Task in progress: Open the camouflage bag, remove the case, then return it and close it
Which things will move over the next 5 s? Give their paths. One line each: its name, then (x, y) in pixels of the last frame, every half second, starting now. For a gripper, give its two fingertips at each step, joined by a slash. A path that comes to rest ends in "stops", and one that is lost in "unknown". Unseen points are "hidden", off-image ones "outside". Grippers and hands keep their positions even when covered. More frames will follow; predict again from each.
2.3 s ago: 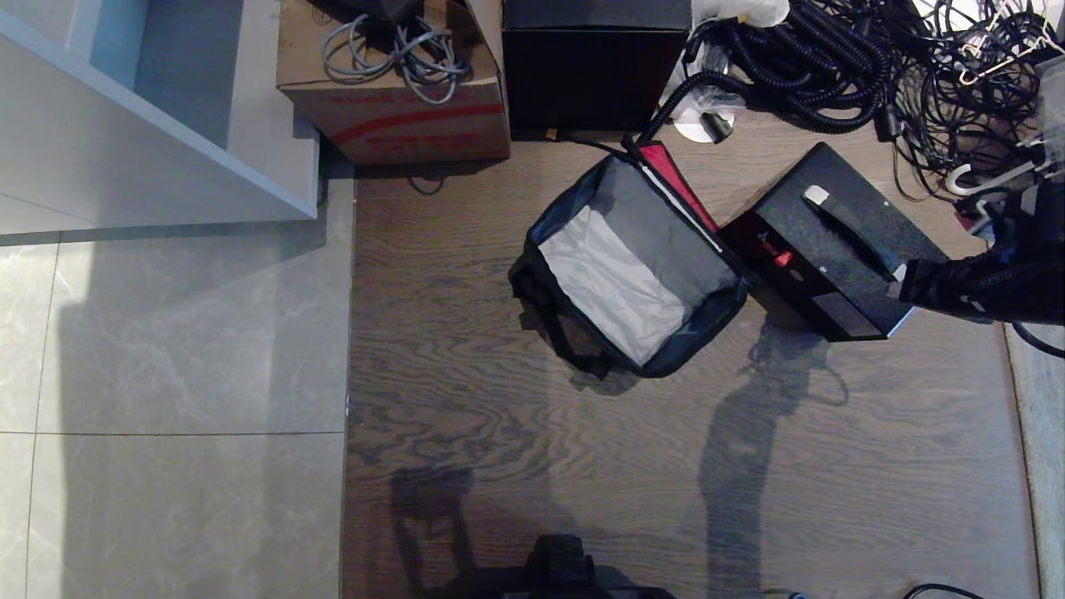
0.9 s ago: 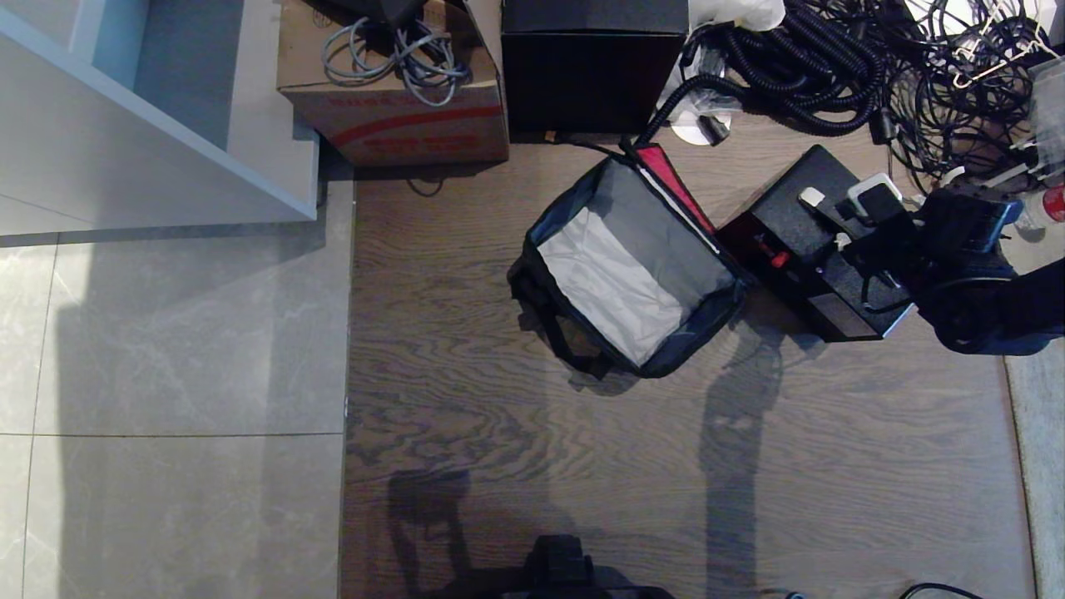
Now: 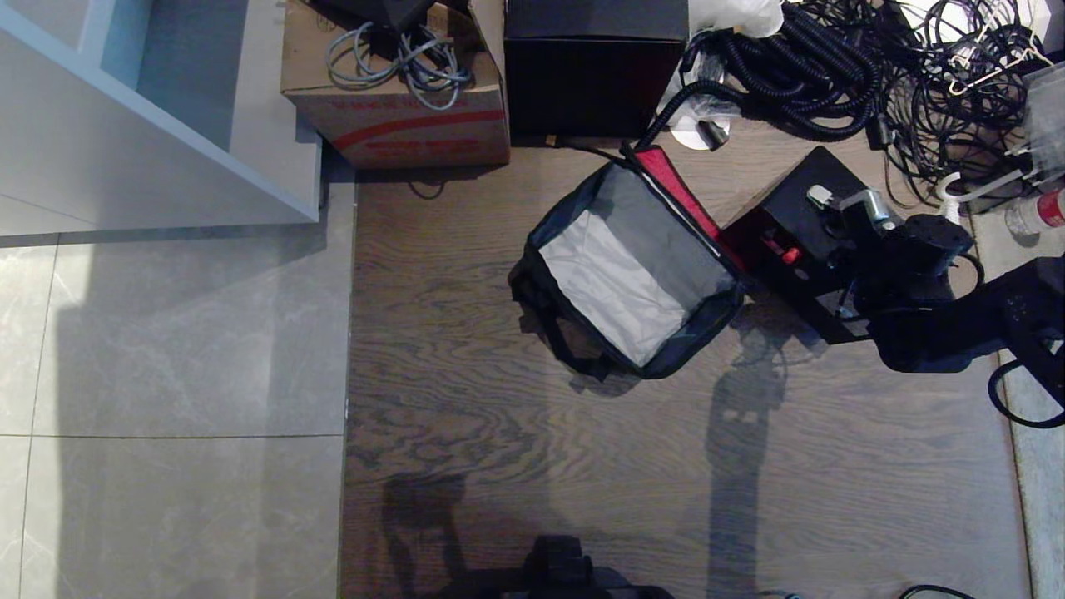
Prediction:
black case with handle: (827, 248) (827, 251) (834, 248) (857, 240) (885, 228) (903, 224) (891, 212) (854, 196) (809, 196) (747, 203) (708, 217)
robot's right gripper: (881, 276)/(931, 254) (876, 277)/(904, 265) (909, 240)/(918, 236) (952, 198)/(963, 193) (990, 178)/(1003, 173) (1034, 173)/(1049, 169) (1017, 154)/(1033, 151) (967, 134)/(983, 131) (912, 131)/(929, 128) (838, 136)/(855, 133) (776, 154)/(792, 151)

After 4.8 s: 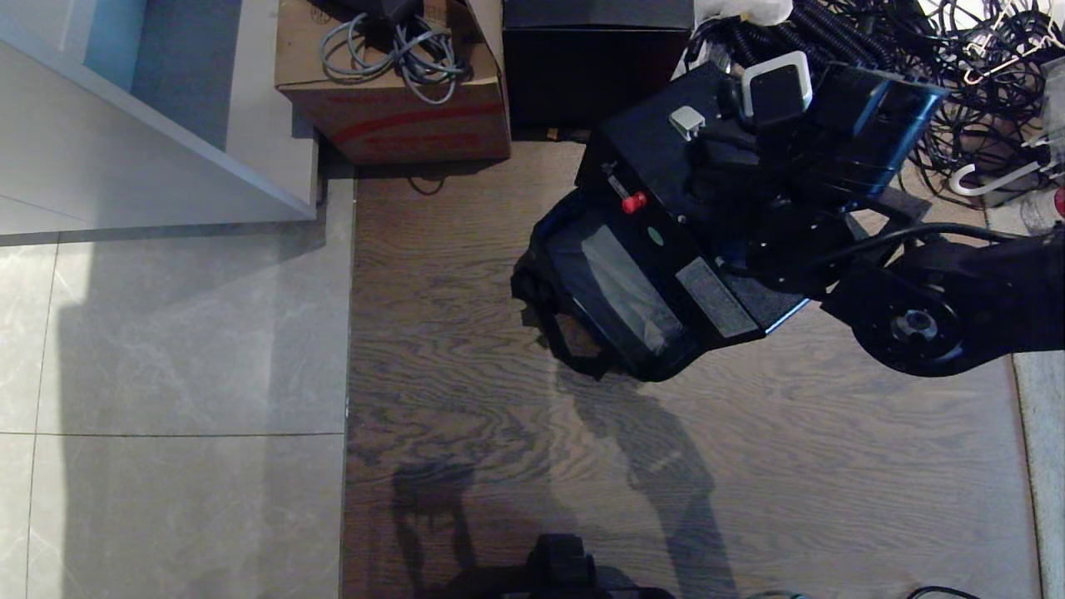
black case with handle: (712, 206) (703, 233) (692, 245) (686, 229) (669, 239) (668, 255) (653, 265) (634, 264) (610, 263) (604, 274) (599, 283)
camouflage bag: (642, 265) (642, 265) (642, 265) (642, 265) (642, 265) (642, 265) (640, 266) (628, 268) (610, 267) (605, 273) (602, 276)
robot's right gripper: (793, 140)/(809, 136) (768, 169)/(783, 165) (752, 181)/(767, 178) (746, 163)/(762, 160) (724, 172)/(739, 169) (716, 194)/(732, 191) (693, 201)/(707, 197) (665, 201)/(679, 197) (627, 198)/(642, 193) (608, 215)/(622, 210) (590, 254)/(642, 229)

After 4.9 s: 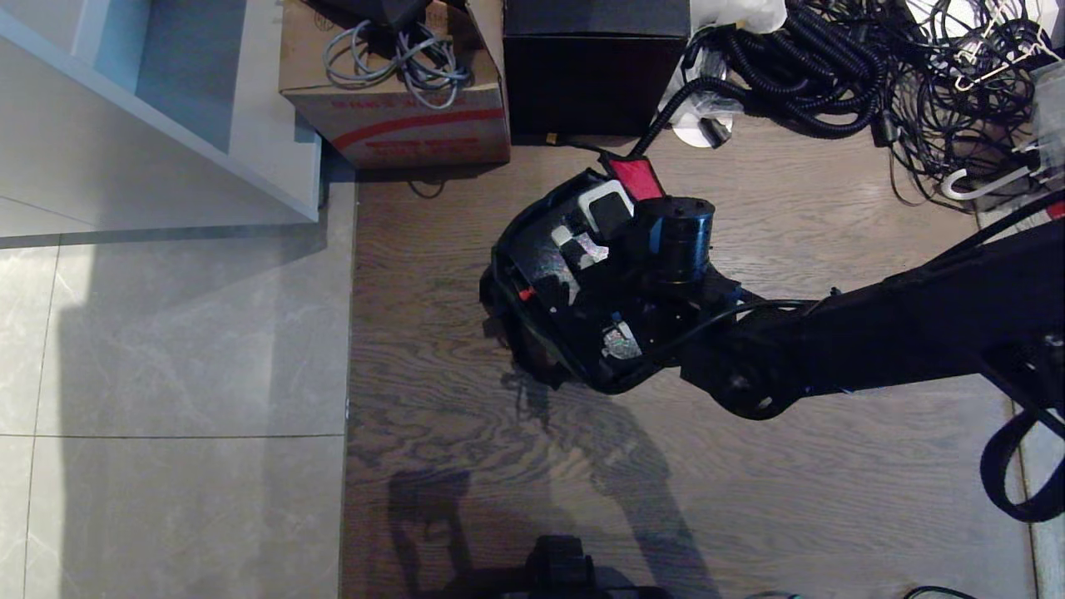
robot's right gripper: (588, 249)/(638, 226) (650, 307)/(713, 277) (762, 348)/(764, 348) (776, 357)/(777, 357) (745, 318)/(769, 339) (736, 276)/(755, 321) (721, 255)/(728, 310) (713, 261)/(717, 304) (715, 282)/(715, 284) (735, 286)/(736, 287) (738, 272)/(739, 274)

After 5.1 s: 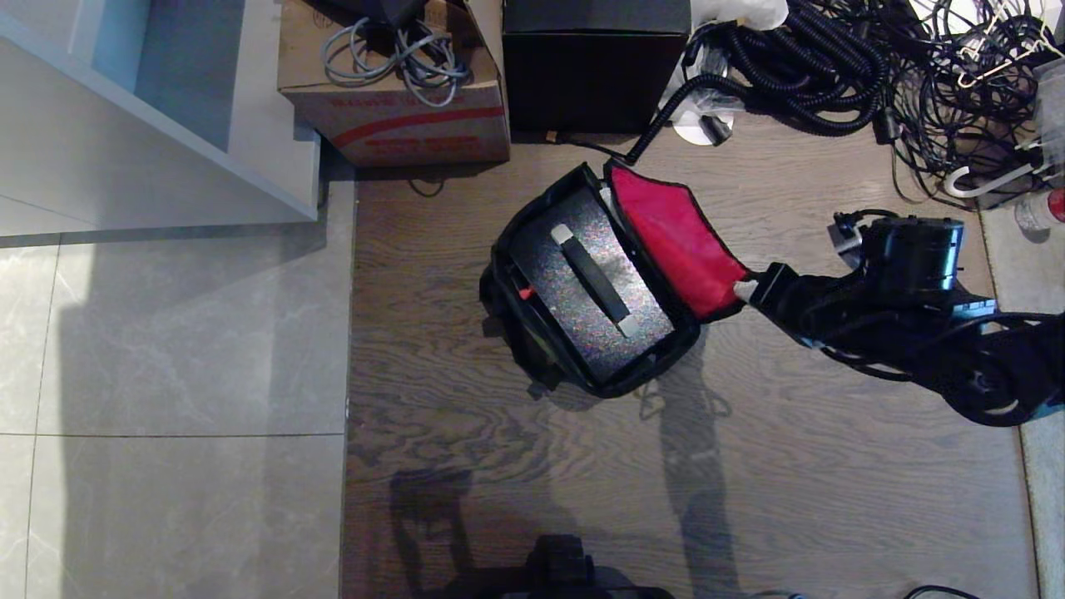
robot's right gripper: (732, 279)/(734, 280) (702, 316)/(704, 316) (656, 294)/(692, 292) (583, 357)/(646, 342) (565, 422)/(641, 401) (651, 374)/(716, 368) (849, 402)/(851, 402) (1021, 557)/(1023, 557) (1059, 584)/(1061, 583) outside outside

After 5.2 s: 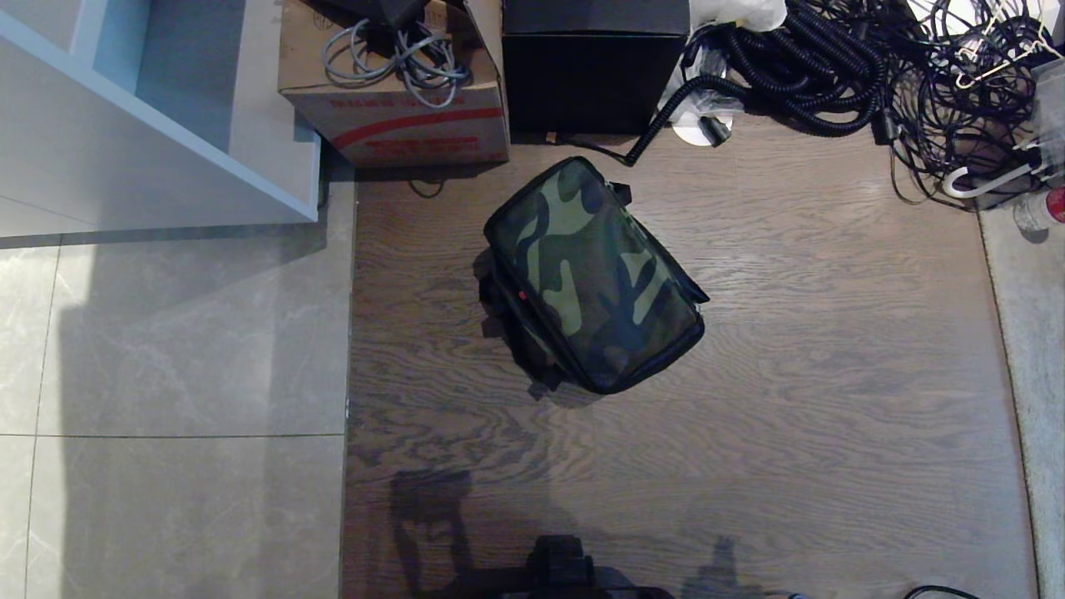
camouflage bag: (592, 276) (590, 287) (587, 297) (585, 316) (583, 340) (581, 365) (579, 390) (577, 416) (576, 442) (577, 468) (577, 491)

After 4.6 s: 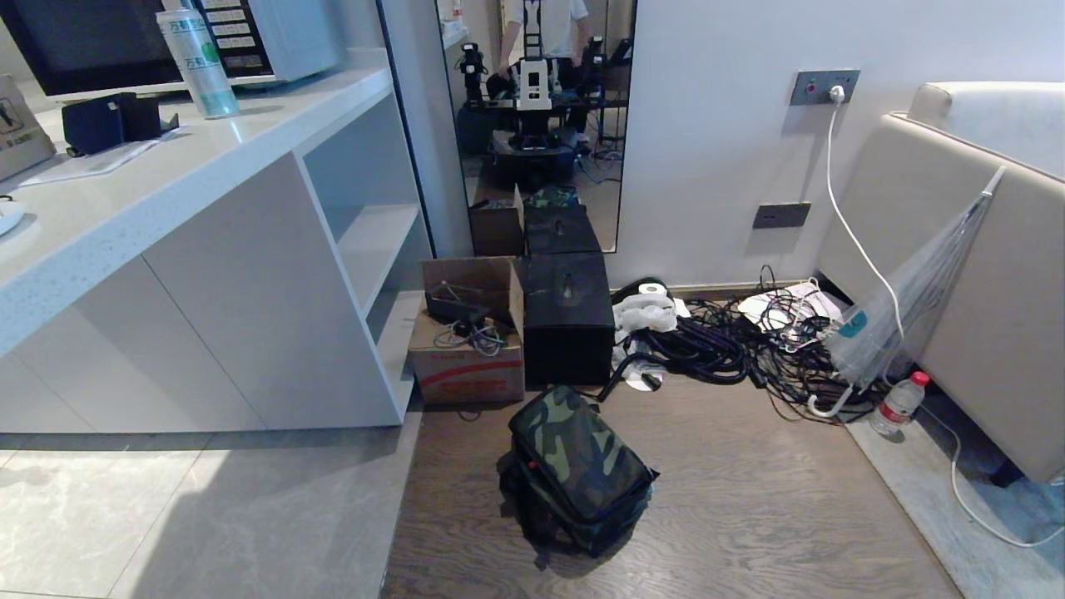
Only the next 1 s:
camouflage bag: (577, 473) (577, 496) (577, 499)

